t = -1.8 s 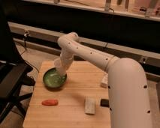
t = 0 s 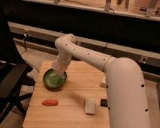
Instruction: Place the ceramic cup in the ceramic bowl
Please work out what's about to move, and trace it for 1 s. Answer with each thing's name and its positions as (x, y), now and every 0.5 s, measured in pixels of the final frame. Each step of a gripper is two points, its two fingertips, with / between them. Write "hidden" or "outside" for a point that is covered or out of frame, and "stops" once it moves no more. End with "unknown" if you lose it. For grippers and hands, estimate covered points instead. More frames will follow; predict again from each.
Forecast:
robot's right gripper: (64, 71)/(63, 71) (64, 71)/(63, 71) (66, 71)/(60, 69)

